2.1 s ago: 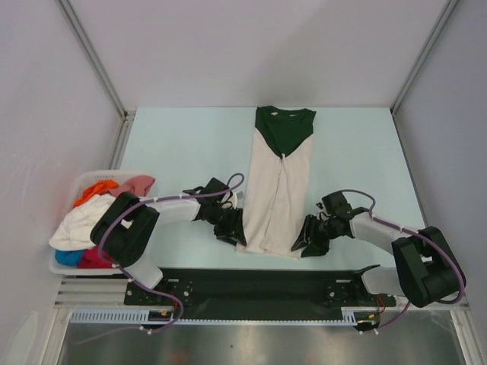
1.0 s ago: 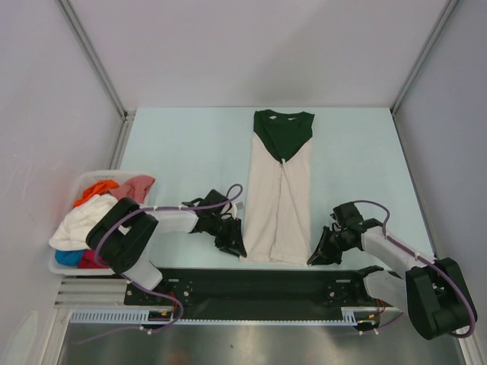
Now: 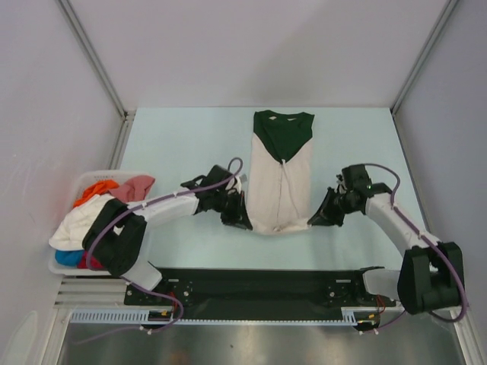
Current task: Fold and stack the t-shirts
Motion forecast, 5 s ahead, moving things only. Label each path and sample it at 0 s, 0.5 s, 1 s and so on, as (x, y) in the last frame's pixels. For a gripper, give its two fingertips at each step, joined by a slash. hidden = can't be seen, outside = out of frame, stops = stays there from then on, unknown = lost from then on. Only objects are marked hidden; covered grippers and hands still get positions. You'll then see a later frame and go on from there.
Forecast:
cream and green Charlie Brown t-shirt: (281, 173) (281, 164) (282, 158) stops
robot's left gripper: (251, 228)/(251, 228) (256, 172)/(256, 172) (257, 163)/(257, 163) (255, 160)/(255, 160) (255, 161)/(255, 161) (247, 159)/(255, 154) (258, 153)/(264, 151) (264, 170)/(270, 167) (257, 143)/(264, 139) (266, 170)/(272, 167) (256, 187)/(260, 185)
robot's right gripper: (310, 223)/(310, 223) (315, 173)/(315, 173) (315, 162)/(315, 162) (313, 158)/(313, 158) (312, 158)/(312, 158) (312, 156)/(317, 161) (302, 158)/(304, 159) (295, 165)/(297, 166) (300, 138)/(302, 139) (292, 171)/(295, 174) (306, 193)/(306, 194)

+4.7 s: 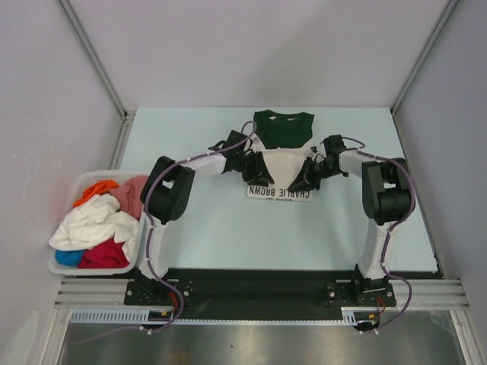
robot's left gripper: (268, 184)/(273, 182) (252, 187)/(257, 185) (254, 194)/(259, 192) (257, 172)/(263, 169) (265, 154)/(268, 149) (262, 150)/(265, 145) (260, 149)/(263, 144) (239, 152)/(247, 144) (249, 189)/(260, 175) (252, 201)/(257, 189) (253, 199)/(256, 190)
robot's right gripper: (289, 189)/(290, 189) (306, 190)/(306, 191) (299, 198)/(299, 198) (305, 168)/(305, 168) (299, 159)/(299, 159) (303, 145)/(303, 145) (304, 145)/(304, 145) (328, 142)/(332, 148) (319, 182)/(327, 198) (311, 188)/(316, 199) (312, 185)/(316, 196)

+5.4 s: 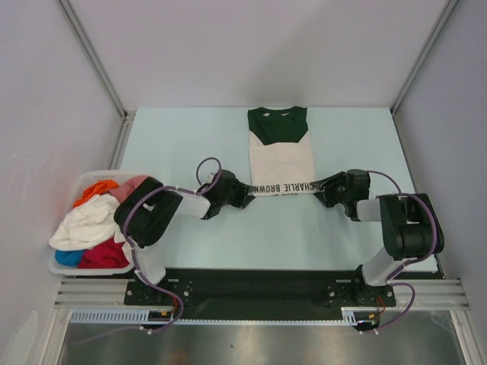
cream and green Charlie Brown t-shirt: (282, 152) (282, 152) (282, 154) (277, 180) (278, 200) (277, 188) (277, 178) (277, 175) (278, 171) stops
robot's left gripper: (254, 196)/(256, 189) (256, 195)/(258, 188) (257, 194)/(257, 194) (247, 220)/(247, 220) (241, 236)/(241, 236) (240, 196)/(240, 196) (249, 146)/(249, 146) (252, 147)/(252, 147) (252, 145)/(252, 145) (243, 145)/(246, 140) (259, 138)/(263, 134)
robot's right gripper: (312, 183)/(316, 192) (313, 184)/(315, 192) (314, 193)/(314, 193) (314, 217)/(314, 217) (318, 242)/(318, 242) (316, 207)/(316, 207) (312, 154)/(312, 154) (313, 151)/(313, 151) (310, 148)/(310, 148) (315, 138)/(320, 146) (294, 143)/(297, 148)

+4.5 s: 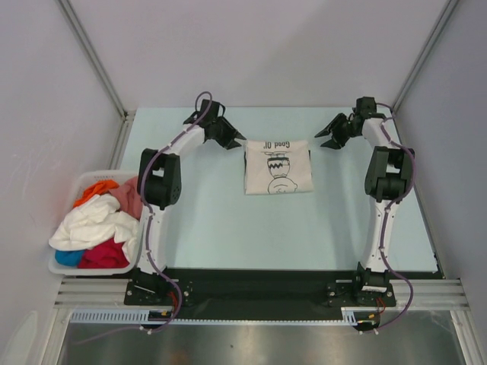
robot's left gripper: (241, 144)/(245, 139) (263, 140)/(267, 136) (266, 157)/(271, 153) (264, 151)/(268, 145) (253, 150)/(260, 142) (269, 179)/(275, 174) (256, 165)/(262, 159) (260, 183)/(266, 178) (252, 172)/(260, 167) (239, 168)/(251, 163) (240, 159)/(256, 154)
robot's right gripper: (316, 137)/(322, 145) (291, 145)/(293, 150) (310, 149)/(311, 153) (292, 143)/(293, 147) (303, 138)/(305, 143) (294, 177)/(296, 182) (299, 170)/(301, 174) (305, 185)/(307, 190) (299, 151)/(308, 164) (306, 144)/(319, 155) (310, 155)/(322, 168)

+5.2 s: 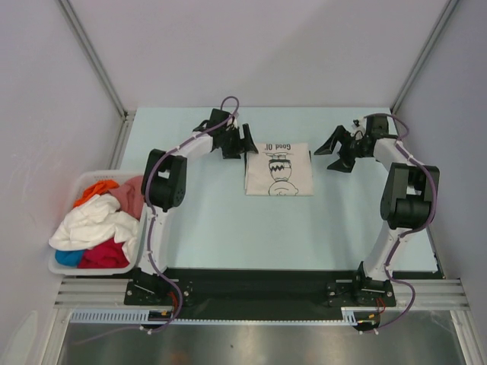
cream and green Charlie Brown t-shirt: (279, 170) (277, 170) (275, 170) (246, 163) (204, 151) (162, 139) (155, 134) stops
robot's left gripper: (242, 158)/(257, 153) (249, 158)/(261, 153) (254, 159)/(254, 159) (214, 151)/(214, 151) (168, 133)/(168, 133) (140, 120)/(140, 120) (139, 115)/(139, 115) (136, 116)/(136, 116) (120, 113)/(141, 108) (161, 106)/(186, 101) (232, 213)/(252, 215)
robot's right gripper: (315, 154)/(328, 167) (317, 153)/(329, 167) (316, 157)/(328, 171) (299, 165)/(313, 178) (295, 174)/(310, 188) (278, 188)/(295, 200) (278, 191)/(295, 204) (277, 197)/(295, 209) (278, 200)/(296, 213) (281, 196)/(298, 209) (301, 208)/(316, 222)

